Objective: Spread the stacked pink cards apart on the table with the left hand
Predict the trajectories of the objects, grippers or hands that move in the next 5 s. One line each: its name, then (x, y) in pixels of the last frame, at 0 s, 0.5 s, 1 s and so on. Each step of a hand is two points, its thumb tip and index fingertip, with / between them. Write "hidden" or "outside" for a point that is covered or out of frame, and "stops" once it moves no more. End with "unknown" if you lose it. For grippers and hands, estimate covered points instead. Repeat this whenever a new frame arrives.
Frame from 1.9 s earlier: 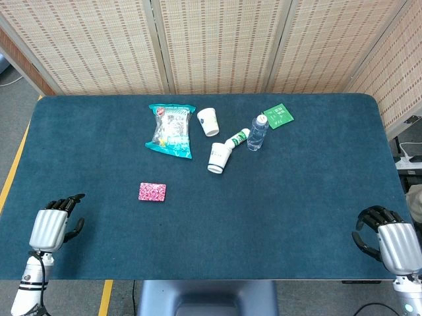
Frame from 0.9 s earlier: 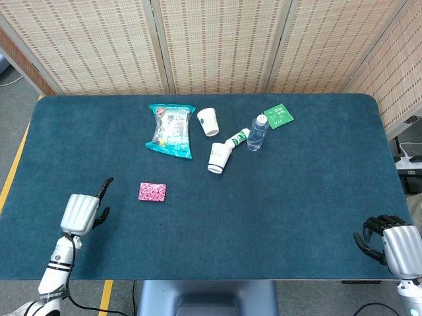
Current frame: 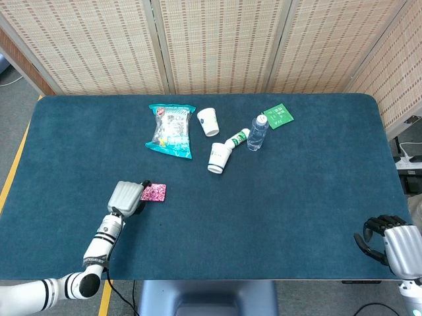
pink patterned card: (152, 192) (152, 192) (152, 192) (152, 192) (152, 192) (152, 192) (152, 192) (152, 192) (153, 192) (152, 191) (140, 189)
left robot hand: (144, 203)/(150, 184) (139, 199)/(142, 174) (141, 201)/(142, 177) (149, 202)/(152, 179) (151, 202)/(153, 180) (151, 201)/(153, 181) (151, 201)/(152, 181) (151, 201)/(152, 182) (151, 201)/(153, 182) (150, 200)/(151, 182) (136, 199)/(138, 180)

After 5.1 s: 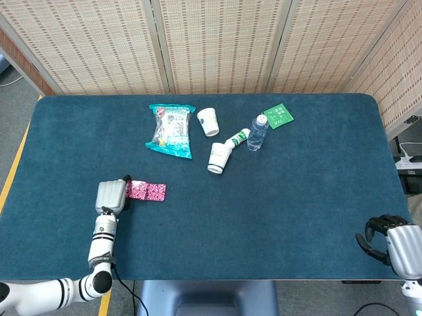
pink patterned card: (134, 189) (109, 192) (106, 192) (101, 194) stops
left robot hand: (128, 199)/(130, 179) (101, 201)/(101, 183) (100, 202)/(101, 184) (107, 209)/(109, 181) (132, 202)/(136, 181) (140, 200)/(143, 185) (146, 194)/(148, 181) (150, 199)/(154, 185) (155, 203)/(161, 183) (162, 206)/(167, 177) (163, 204)/(166, 182)

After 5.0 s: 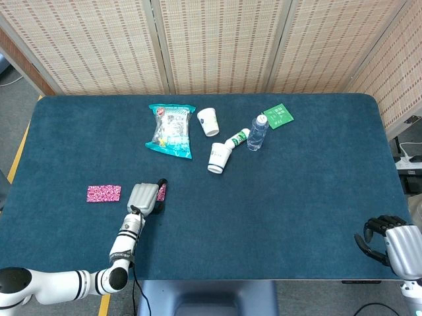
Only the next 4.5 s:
pink patterned card: (152, 192) (152, 192) (152, 192) (152, 192) (152, 192) (149, 191) (131, 198) (109, 209) (106, 215) (105, 218)
left robot hand: (163, 204)/(166, 182) (164, 204)/(167, 183) (158, 203)/(161, 182) (156, 202)/(158, 182) (156, 201)/(158, 182) (153, 201)/(155, 182) (133, 208)/(136, 189) (113, 220)/(115, 200) (109, 225)/(112, 204) (108, 228)/(110, 200)

